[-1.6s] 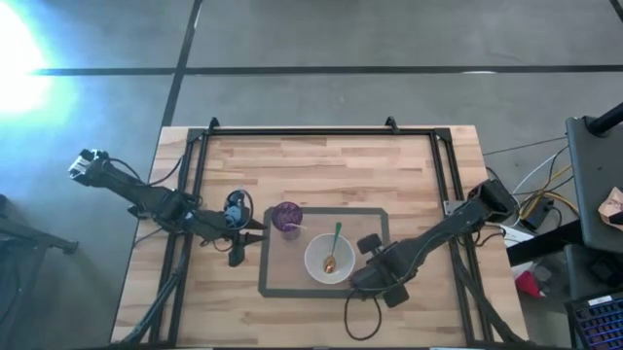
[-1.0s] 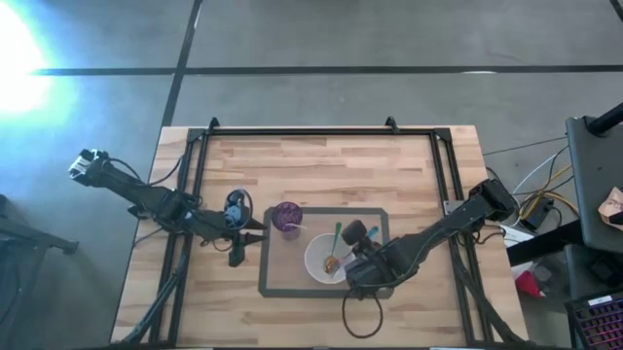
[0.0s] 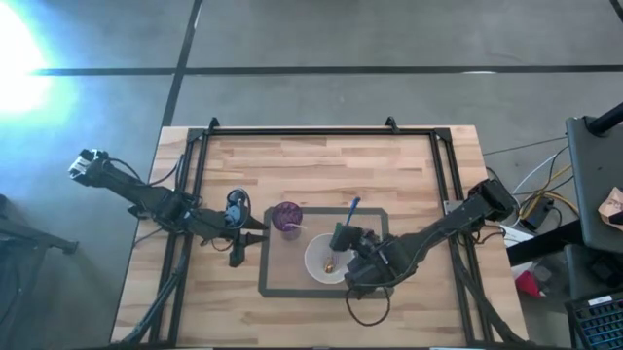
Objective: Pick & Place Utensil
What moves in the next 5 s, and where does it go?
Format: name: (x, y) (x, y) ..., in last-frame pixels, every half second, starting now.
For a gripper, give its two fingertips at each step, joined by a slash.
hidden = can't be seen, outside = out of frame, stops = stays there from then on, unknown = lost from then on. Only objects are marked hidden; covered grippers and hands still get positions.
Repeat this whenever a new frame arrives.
iridescent fork with blue handle: (343, 234) (339, 235) (336, 236) (333, 238) (332, 243) (331, 245) (328, 247) stops
robot's right gripper: (347, 227)/(347, 227) (335, 229)/(335, 229) (330, 226)/(330, 227) (330, 230)/(329, 230) (329, 235)/(329, 235) (329, 239)/(329, 239) (325, 242)/(325, 242) (325, 242)/(325, 242) (326, 243)/(324, 243) (326, 241)/(322, 243) (328, 223)/(326, 222)

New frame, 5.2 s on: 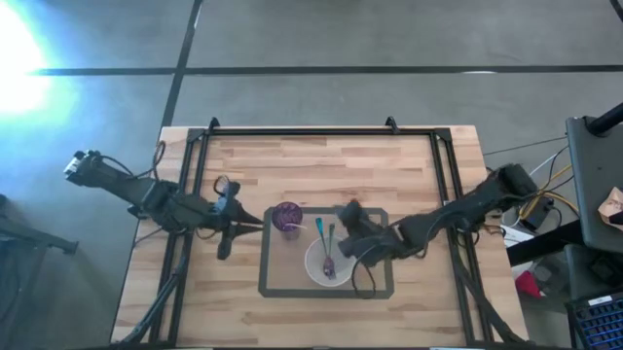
robot's left gripper: (262, 223)/(262, 228) (249, 210)/(249, 210) (239, 217)/(239, 217) (236, 223)/(236, 223) (238, 233)/(238, 233) (242, 232)/(242, 232) (248, 209)/(248, 209) stops
robot's right gripper: (333, 210)/(332, 208) (342, 184)/(343, 180) (370, 171)/(372, 167) (381, 159)/(383, 155) (383, 150)/(385, 147) (387, 137)/(389, 135) (399, 134)/(401, 131) (399, 151)/(401, 149) (396, 159)/(398, 156) (409, 158)/(411, 156) (404, 168)/(405, 166)

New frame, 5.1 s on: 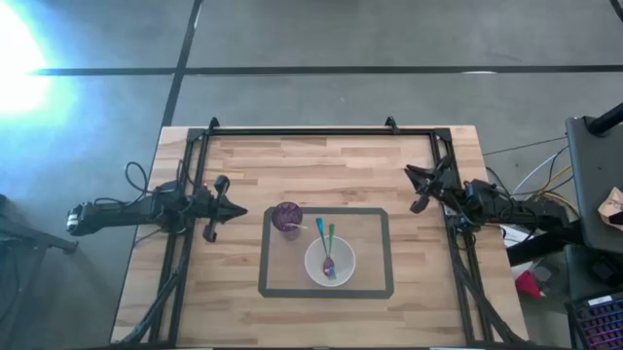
robot's right gripper: (404, 169)/(406, 166) (398, 181)/(399, 178) (397, 183)/(398, 181) stops

